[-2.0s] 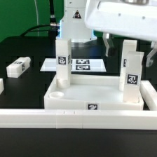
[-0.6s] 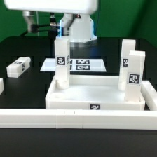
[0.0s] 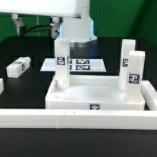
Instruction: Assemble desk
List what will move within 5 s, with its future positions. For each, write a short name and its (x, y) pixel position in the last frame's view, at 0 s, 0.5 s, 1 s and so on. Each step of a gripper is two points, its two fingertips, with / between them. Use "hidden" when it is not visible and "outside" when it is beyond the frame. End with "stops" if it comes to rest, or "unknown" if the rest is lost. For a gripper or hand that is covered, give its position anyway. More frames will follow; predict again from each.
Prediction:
gripper: (28, 35)/(53, 37) (11, 38)/(34, 41) (6, 40)/(29, 42) (6, 42)/(28, 45) (5, 45)/(26, 47) (4, 47)/(25, 48) (5, 49)/(25, 49) (3, 55)/(24, 56) (4, 61)/(24, 62) (4, 68)/(24, 69) (9, 68)/(18, 69)

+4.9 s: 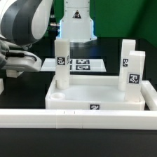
white desk leg: (19, 67) (18, 62) (19, 40) (18, 39) (16, 33) (13, 36) (16, 38) (24, 42) (23, 44) (30, 47) (40, 50)
gripper: (9, 68)/(19, 69) (9, 66)/(18, 67) (11, 36)/(21, 36) (8, 40)/(18, 41) (5, 29)/(17, 29) (2, 26)/(14, 26) outside/(13, 25) (15, 27)/(30, 28) (16, 28)/(32, 29) (33, 29)/(48, 30) (37, 30)/(53, 32)

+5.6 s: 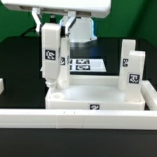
white desk leg: (51, 54) (56, 59) (59, 64) (59, 68) (59, 72) (58, 74) stops
white desk top with attached legs: (95, 93) (95, 93) (95, 93) (95, 93) (94, 93) (93, 93) stops
gripper: (45, 34)/(60, 36) (51, 42)/(66, 44) (53, 44)/(69, 46) (53, 48)/(68, 50) (53, 53)/(68, 55) (52, 55)/(67, 57) (47, 54)/(71, 58) (41, 43)/(74, 47) (40, 41)/(74, 44) (44, 53)/(77, 54) (40, 57)/(73, 58)

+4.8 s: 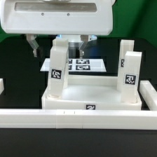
white desk leg: (58, 74) (56, 73) (56, 74) (57, 74) (57, 74) (60, 75) (60, 75) (61, 75) (61, 75) (61, 75) (58, 74)
white desk top with attached legs: (91, 94) (92, 94) (93, 94) (94, 93) (95, 93) (96, 92) (96, 92) (96, 92) (96, 92) (96, 92) (93, 92)
gripper: (42, 56)/(75, 57) (44, 58)/(69, 58) (49, 58)/(63, 58) (49, 57)/(63, 59) (53, 57)/(61, 60) (57, 58)/(60, 61) (57, 55)/(66, 63) (52, 57)/(75, 62) (46, 58)/(77, 61) (43, 59)/(76, 60) (51, 60)/(66, 60)

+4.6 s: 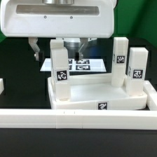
white desk leg: (61, 75) (58, 74) (58, 75) (60, 74) (63, 75) (65, 75) (65, 75) (65, 75) (64, 75) stops
white desk top with attached legs: (96, 92) (93, 92) (94, 92) (97, 93) (102, 95) (103, 95) (103, 95) (103, 95) (102, 95) stops
gripper: (42, 59)/(75, 60) (51, 60)/(66, 60) (51, 59)/(65, 60) (52, 59)/(63, 62) (57, 59)/(63, 63) (56, 58)/(65, 63) (51, 58)/(78, 64) (47, 59)/(80, 63) (46, 60)/(80, 61) (55, 61)/(70, 61) (55, 60)/(69, 62)

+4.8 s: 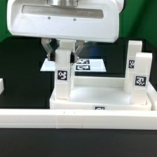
white desk leg: (63, 75) (64, 75) (65, 76) (65, 77) (65, 77) (65, 77) (65, 77) (65, 77) (65, 78) stops
white desk top with attached legs: (100, 95) (102, 95) (103, 95) stops
gripper: (55, 60)/(70, 62) (54, 60)/(65, 63) (56, 61)/(63, 64) (58, 61)/(61, 64) (59, 61)/(58, 65) (61, 61)/(57, 65) (63, 59)/(66, 67) (59, 60)/(75, 67) (56, 60)/(84, 65) (51, 62)/(84, 64) (60, 62)/(74, 63)

